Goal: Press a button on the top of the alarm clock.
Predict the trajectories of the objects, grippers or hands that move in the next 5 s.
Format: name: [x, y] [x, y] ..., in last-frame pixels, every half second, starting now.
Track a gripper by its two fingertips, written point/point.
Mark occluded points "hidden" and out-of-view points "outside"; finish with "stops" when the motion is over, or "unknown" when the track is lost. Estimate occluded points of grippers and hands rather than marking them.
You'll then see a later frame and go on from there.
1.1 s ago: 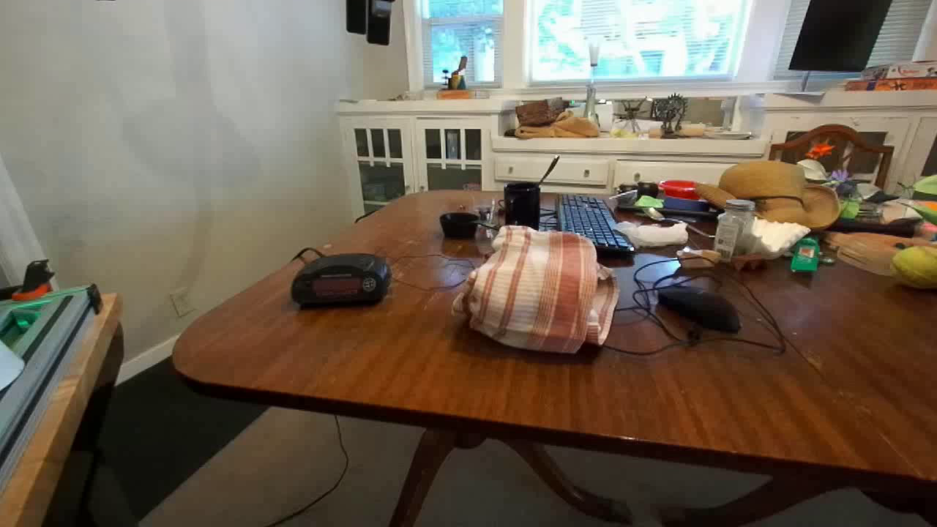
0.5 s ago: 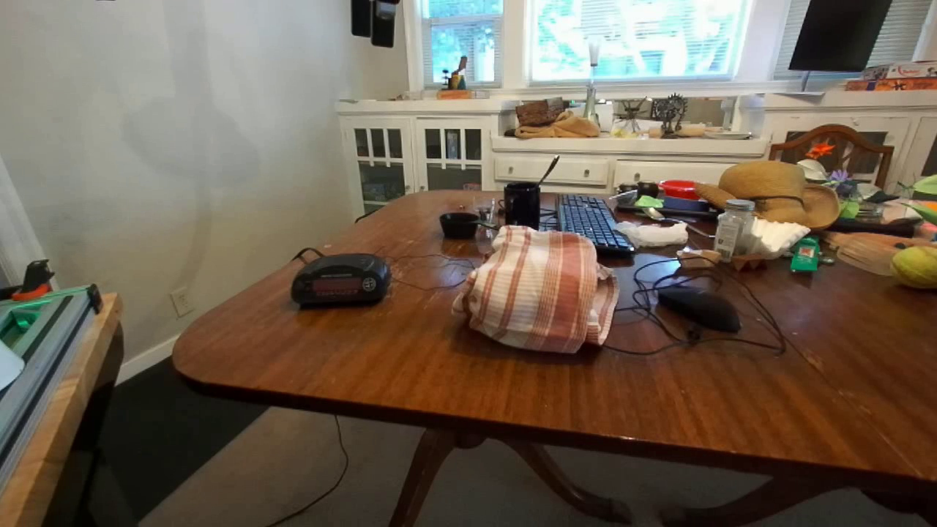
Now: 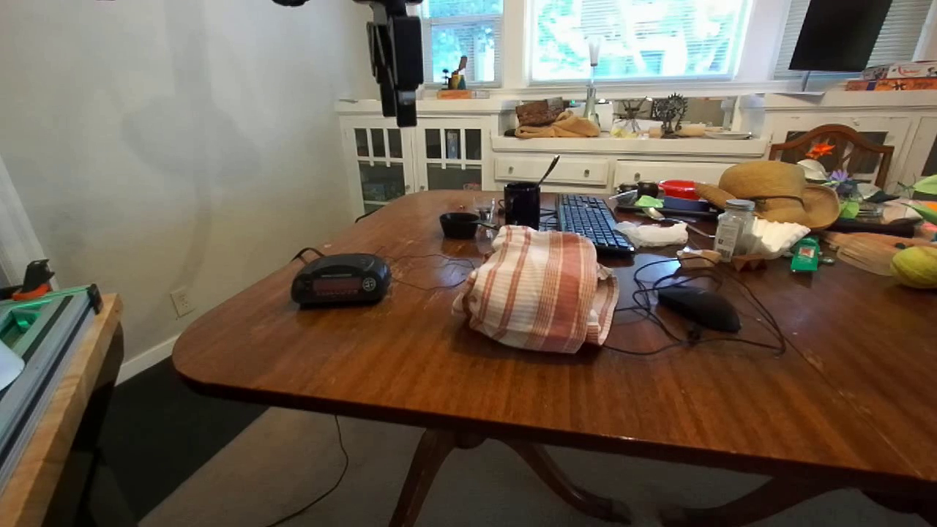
gripper: [407, 127]/[391, 118] [349, 179]/[350, 176] [305, 200]/[305, 200] [306, 200]/[307, 200] [303, 211]/[303, 211] [321, 205]/[321, 205] [306, 230]/[306, 230] [295, 249]/[296, 249] [309, 260]/[309, 260] stops

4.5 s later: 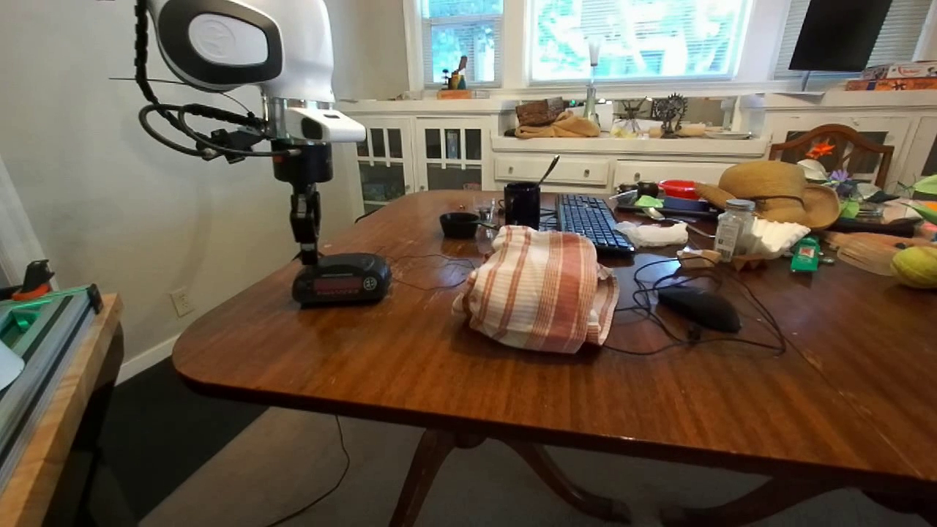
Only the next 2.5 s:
gripper: [310, 264]/[310, 263] [310, 265]/[310, 264] [296, 266]/[296, 265] [288, 236]/[288, 235] [262, 197]/[265, 190] [270, 124]/[265, 122]

